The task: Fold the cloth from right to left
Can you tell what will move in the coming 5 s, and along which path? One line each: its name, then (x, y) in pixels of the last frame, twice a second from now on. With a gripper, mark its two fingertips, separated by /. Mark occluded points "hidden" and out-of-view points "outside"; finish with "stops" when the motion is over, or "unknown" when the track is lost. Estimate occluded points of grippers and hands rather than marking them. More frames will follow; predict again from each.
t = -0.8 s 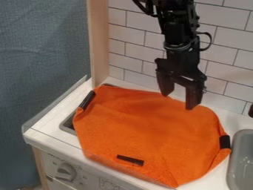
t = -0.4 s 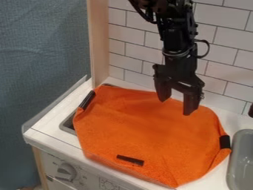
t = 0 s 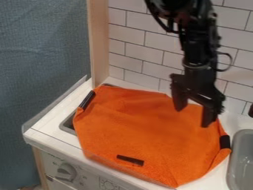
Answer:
orange cloth: (151, 134) (151, 134) (151, 134) (151, 134) (151, 134) (150, 134) (145, 132) (139, 130) (135, 129) stops
black robot gripper: (179, 110)/(205, 127) (194, 128)/(220, 146) (206, 142)/(231, 160) (215, 150)/(232, 164) (221, 154)/(228, 162) (218, 156)/(224, 161) (206, 135)/(210, 138) (185, 112)/(188, 114) (156, 111)/(161, 113) (146, 111)/(157, 117) (137, 111)/(154, 121)

